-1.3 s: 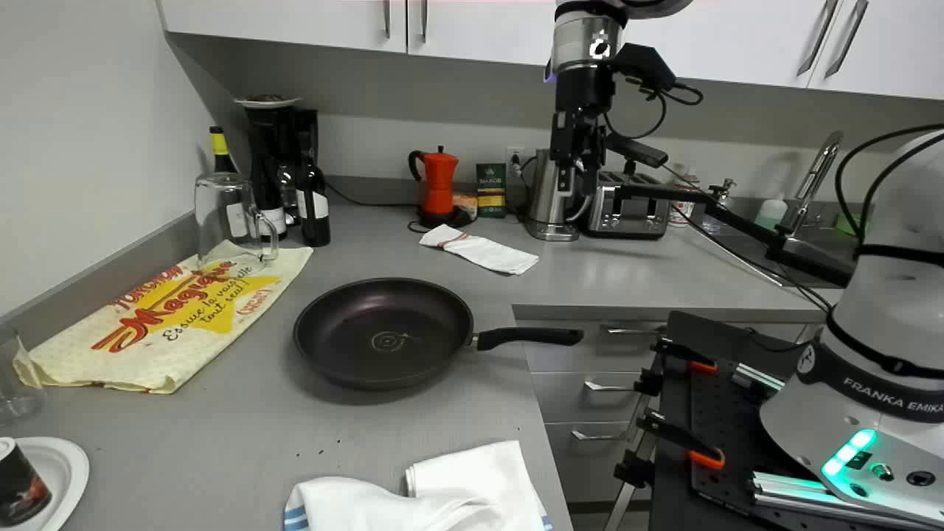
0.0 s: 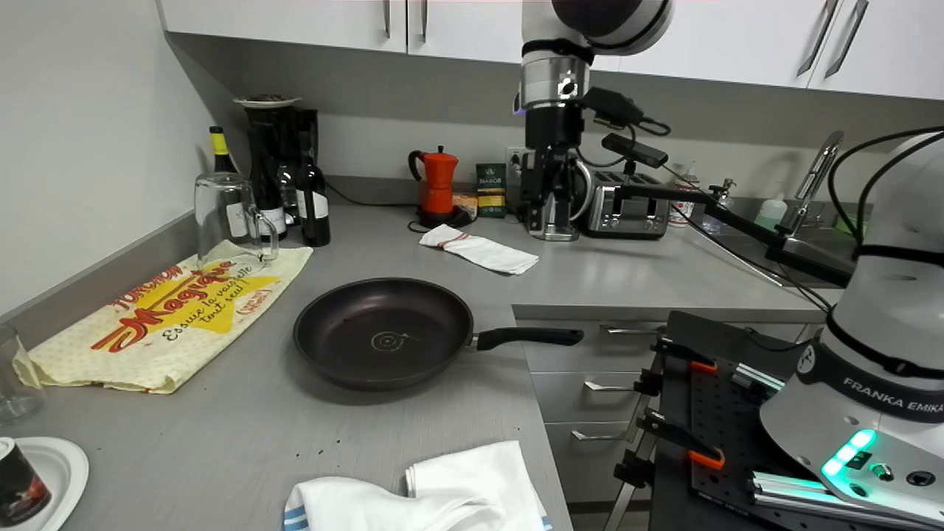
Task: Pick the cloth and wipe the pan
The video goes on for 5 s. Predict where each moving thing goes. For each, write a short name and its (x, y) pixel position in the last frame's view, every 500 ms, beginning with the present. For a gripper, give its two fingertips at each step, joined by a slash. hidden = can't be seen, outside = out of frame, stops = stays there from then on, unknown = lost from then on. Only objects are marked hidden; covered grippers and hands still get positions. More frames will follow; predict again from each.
white cloth with blue stripes: (383, 516) (383, 516) (383, 516) (383, 516) (383, 516) (383, 516) (383, 518) (369, 509) (365, 452) (384, 363) (401, 319)
gripper: (560, 227)/(537, 235) (509, 323)/(484, 346) (444, 391)/(411, 429) (397, 426)/(357, 469) (385, 456)/(341, 504) (390, 484)/outside (393, 515)/outside (369, 525)/outside (345, 459)/(336, 467) (385, 342)/(379, 347) (396, 298)/(391, 303)

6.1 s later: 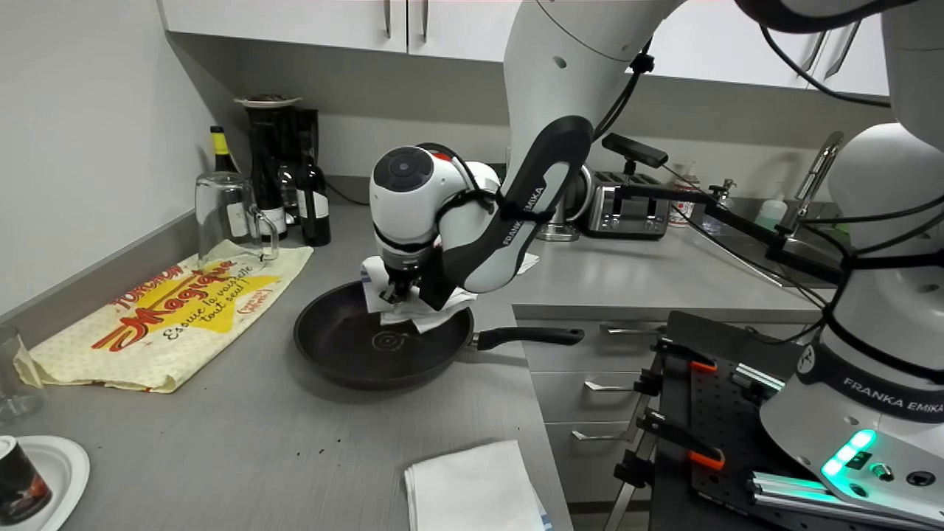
white cloth with blue stripes: (413, 294) (413, 282) (413, 286) (412, 287) (406, 302) (395, 328) (384, 354) (382, 372) (386, 385) (382, 394) (370, 398)
black frying pan: (398, 335) (398, 335) (398, 335) (398, 332) (398, 332) (397, 336) (396, 339) (395, 345) (394, 353) stops
gripper: (408, 291)/(403, 297) (409, 279)/(405, 285) (415, 287)/(410, 293) (413, 289)/(408, 294) (408, 297)/(402, 302) (392, 318)/(386, 322) (376, 348)/(368, 352) (371, 372)/(362, 376) (381, 395)/(371, 398) (388, 401)/(377, 403) (364, 382)/(352, 383)

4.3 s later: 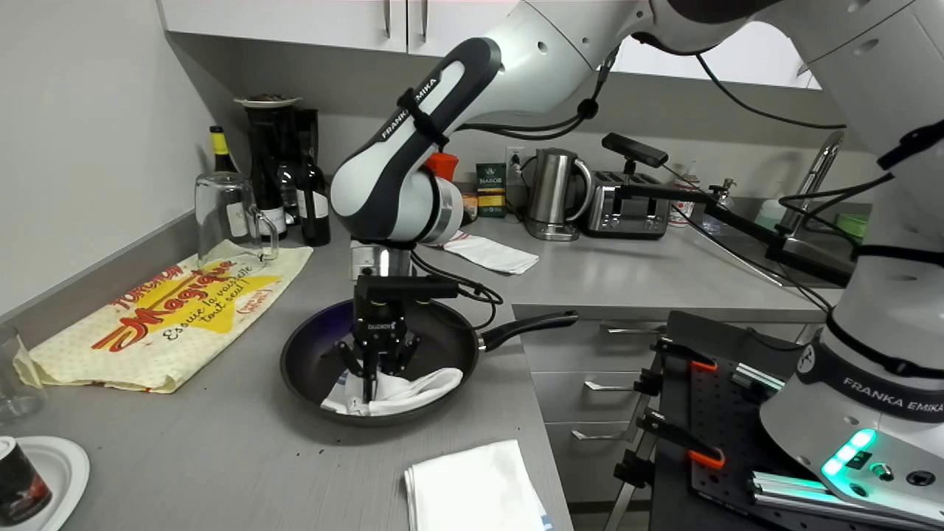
white cloth with blue stripes: (388, 392) (375, 397) (363, 401) (380, 451) (396, 501) (376, 498) (379, 516) stops
gripper: (386, 403)/(376, 405) (378, 392)/(367, 393) (352, 393)/(339, 395) (401, 501)/(390, 511) (386, 508)/(376, 520) (366, 485)/(350, 504) (372, 438)/(319, 485) (448, 337)/(405, 363) (519, 255)/(497, 264) (597, 220)/(609, 237) (612, 205)/(631, 225)

